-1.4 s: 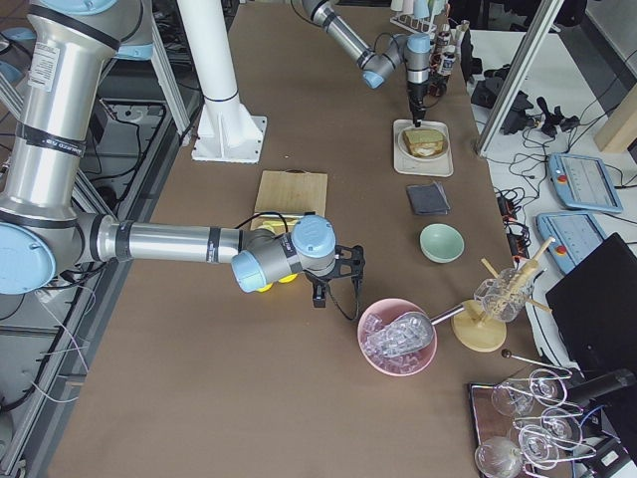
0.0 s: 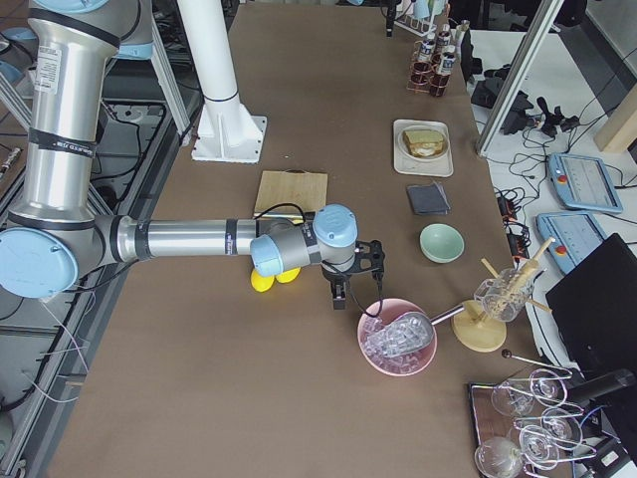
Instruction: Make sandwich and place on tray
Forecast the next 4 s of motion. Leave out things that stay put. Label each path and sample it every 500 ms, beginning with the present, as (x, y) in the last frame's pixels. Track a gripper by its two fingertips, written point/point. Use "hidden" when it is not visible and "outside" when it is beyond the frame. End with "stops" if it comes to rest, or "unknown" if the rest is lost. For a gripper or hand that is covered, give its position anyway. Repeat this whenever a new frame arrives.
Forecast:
robot's left gripper: (392, 21)/(390, 28) outside outside outside outside outside outside stops
robot's right gripper: (338, 270)/(339, 302) (333, 287)/(336, 321) (324, 303)/(326, 338) (321, 312)/(323, 349) (320, 315)/(321, 352) (318, 316)/(319, 353) (321, 312)/(323, 349) stops

